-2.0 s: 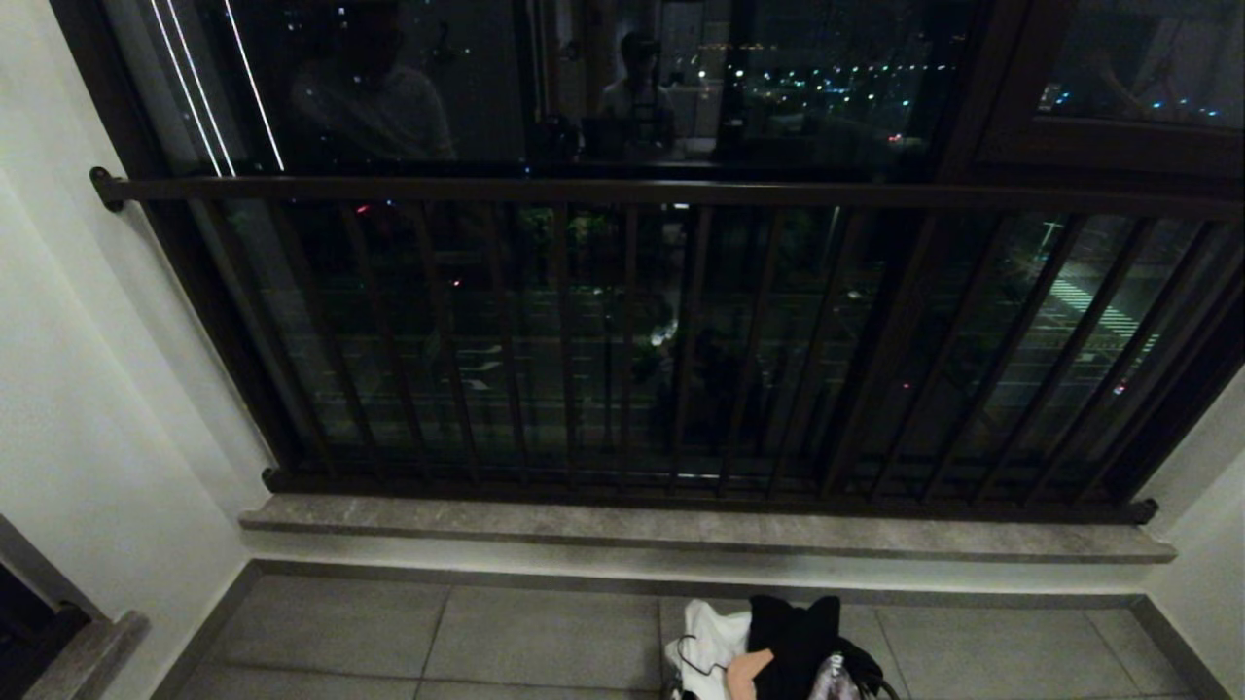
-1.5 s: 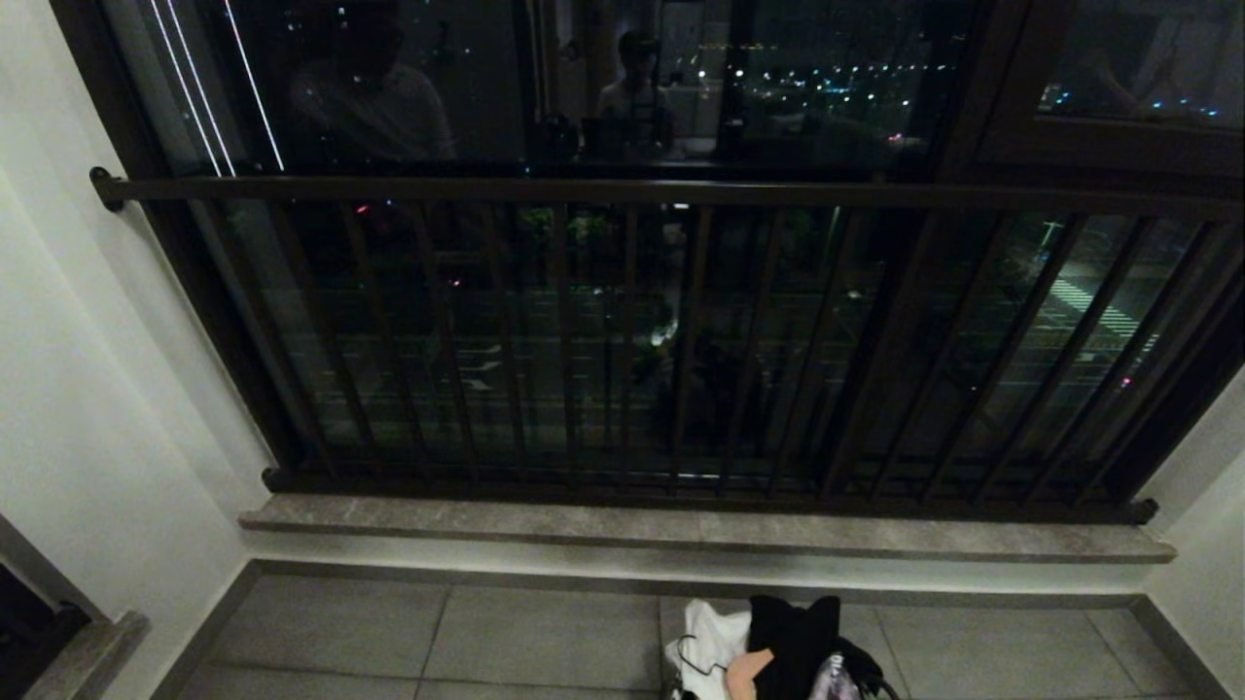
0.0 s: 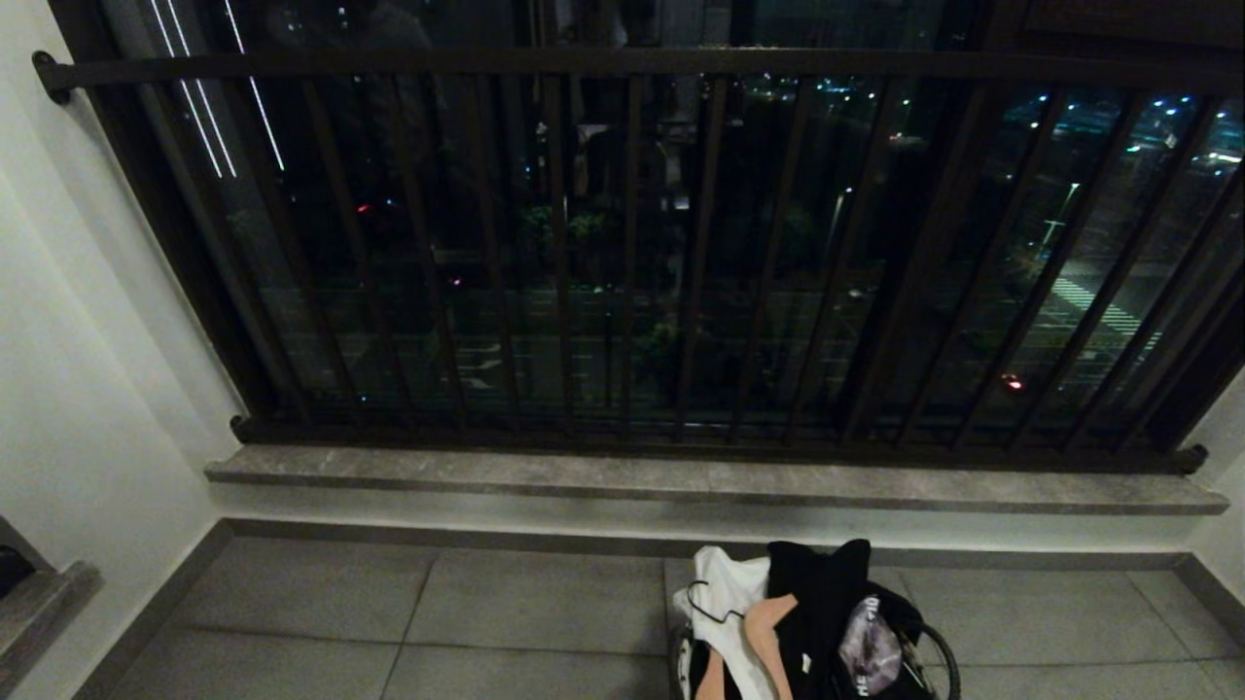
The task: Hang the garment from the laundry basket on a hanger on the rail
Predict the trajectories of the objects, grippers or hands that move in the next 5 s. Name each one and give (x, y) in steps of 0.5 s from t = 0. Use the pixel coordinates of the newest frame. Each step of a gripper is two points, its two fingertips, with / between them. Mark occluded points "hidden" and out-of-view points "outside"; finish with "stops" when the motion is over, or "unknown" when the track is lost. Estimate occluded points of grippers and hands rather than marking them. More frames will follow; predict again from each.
black T-shirt on wooden hanger: (840, 642) (853, 631) (865, 621) (878, 608) (889, 591) (904, 580) (923, 572) (946, 563) (959, 560) stops
robot's right gripper: outside outside outside outside outside outside outside outside outside (1052, 557)/(1053, 556) (899, 539)/(928, 528)

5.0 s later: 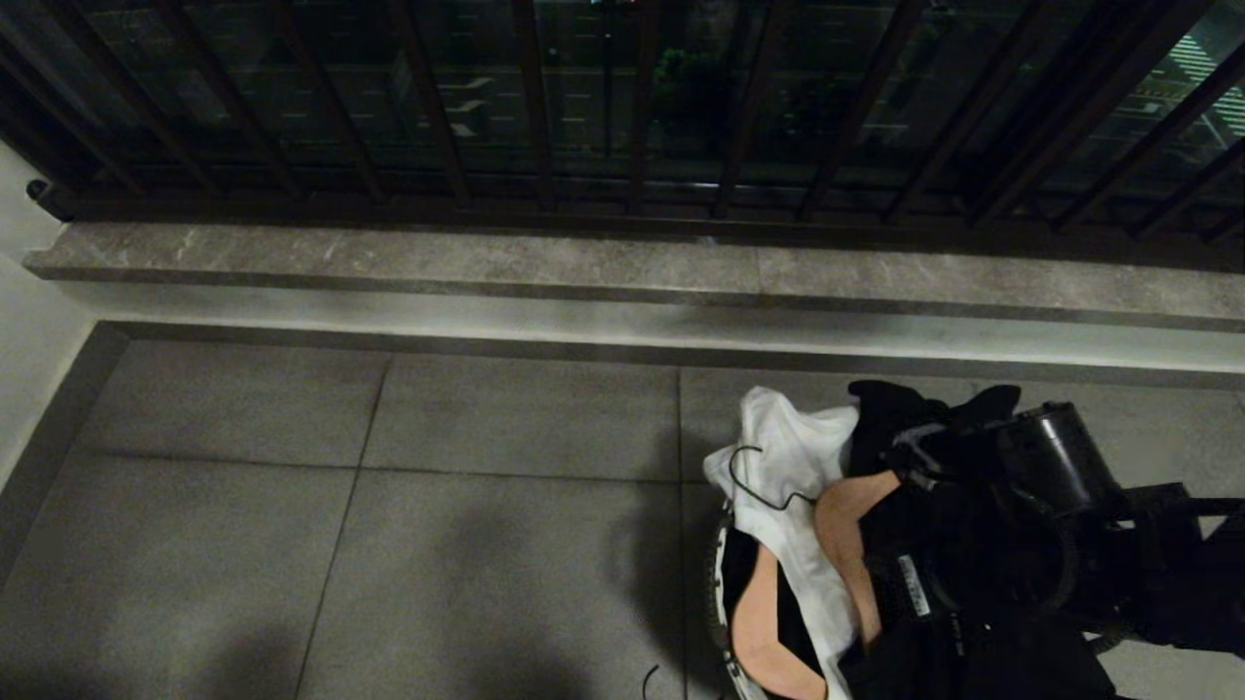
black T-shirt on wooden hanger: (959, 560) (959, 560) (958, 561) (958, 563) (975, 556) (1036, 517) (1080, 509) (1084, 503) (1089, 497) (1098, 505) (1113, 539)
robot's right gripper: (899, 539)/(928, 528) (855, 559)/(919, 535) (831, 575)/(907, 545) (846, 572)/(879, 559) (876, 543)/(896, 536) (969, 452)/(992, 444) (1170, 313)/(1192, 306) outside outside outside outside

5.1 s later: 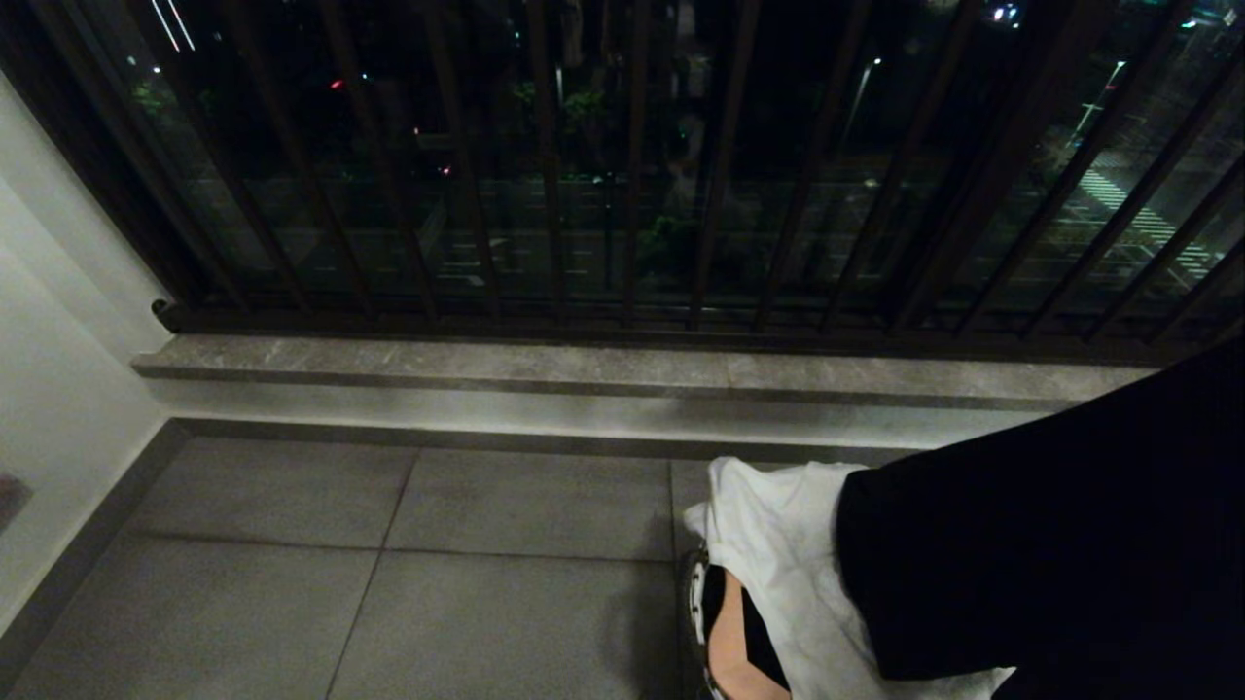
black T-shirt on wooden hanger: (1117, 548) (1134, 587) (1138, 598) (1138, 603) (1118, 609) (1096, 612) (1097, 615) (1125, 635) (1176, 655) (1190, 650) (1175, 632)

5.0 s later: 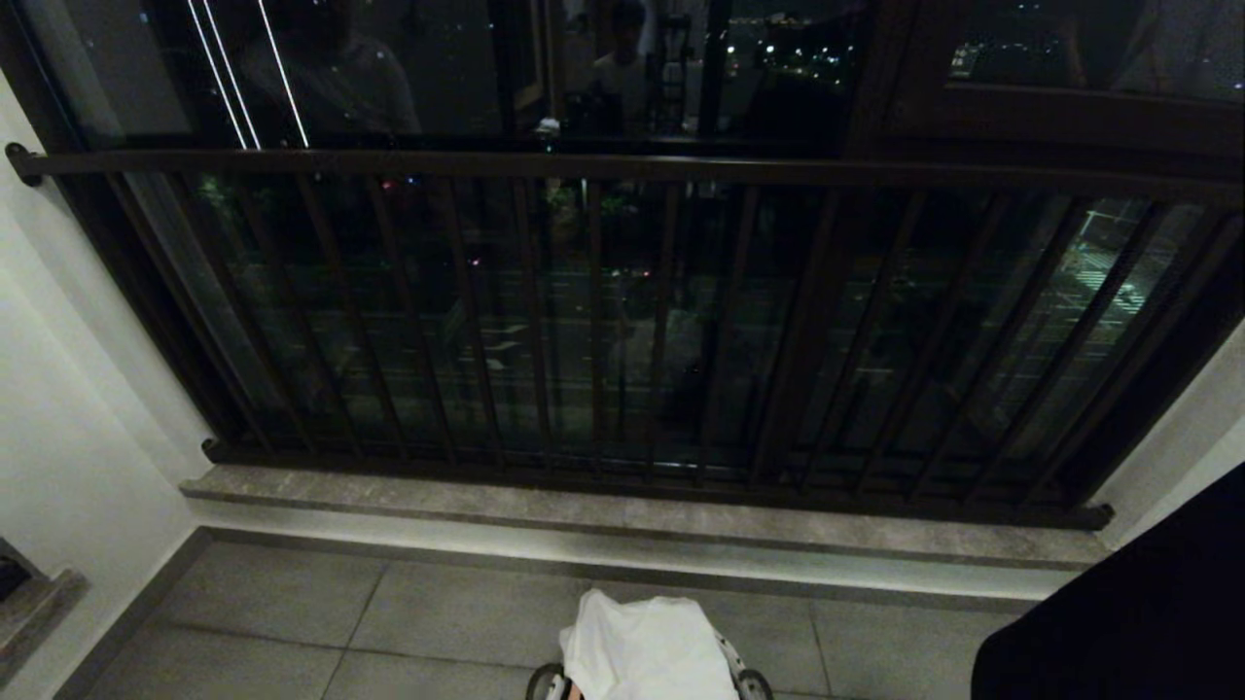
black T-shirt on wooden hanger: (1175, 632) (1193, 645) (1194, 649) (1152, 612) (1222, 612) (1094, 463) (1051, 399) (1051, 368) (1051, 344) (1029, 326) (1003, 309)
robot's right gripper: outside outside outside outside outside outside outside outside/(1229, 127) outside (1228, 82)/(1210, 72) (1170, 70)/(1153, 61)

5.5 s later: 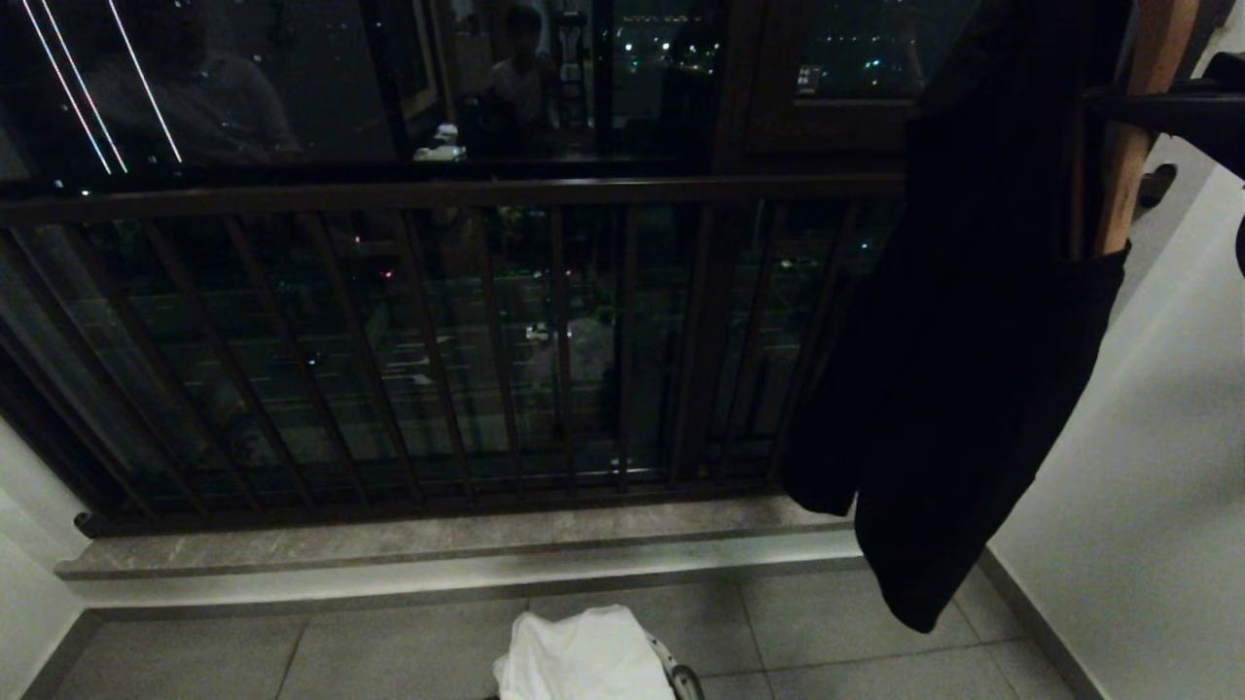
black T-shirt on wooden hanger: (977, 292) (991, 324) (1006, 356) (936, 378) (968, 419) (994, 430) (1009, 432) (1038, 440) (1039, 443) (1026, 443) (1020, 443)
robot's right gripper: (1139, 86)/(1124, 77) (1116, 104)/(1103, 95) (1134, 113)/(1098, 84) (1218, 84)/(1169, 38) outside outside outside outside outside outside outside

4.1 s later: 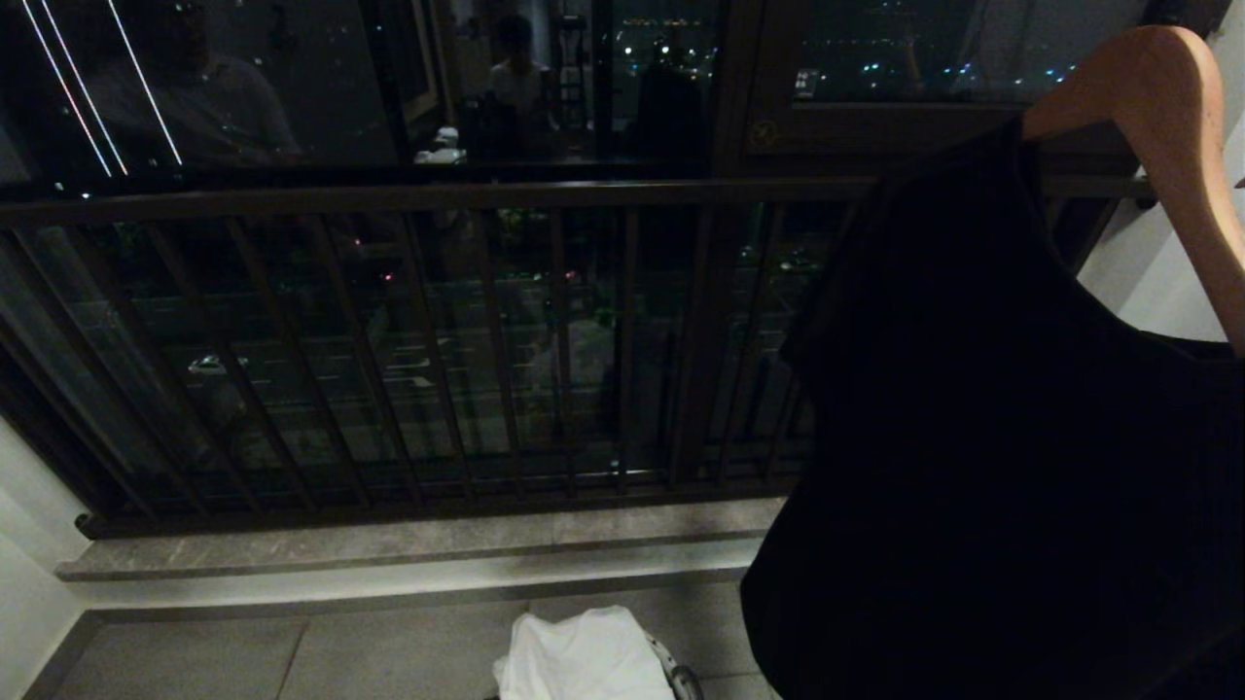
black T-shirt on wooden hanger: (1035, 443) (1022, 443) (1020, 443) (1018, 443) (1012, 423) (1026, 392) (1051, 384) (1071, 392) (1101, 408) (1136, 430) (1129, 417)

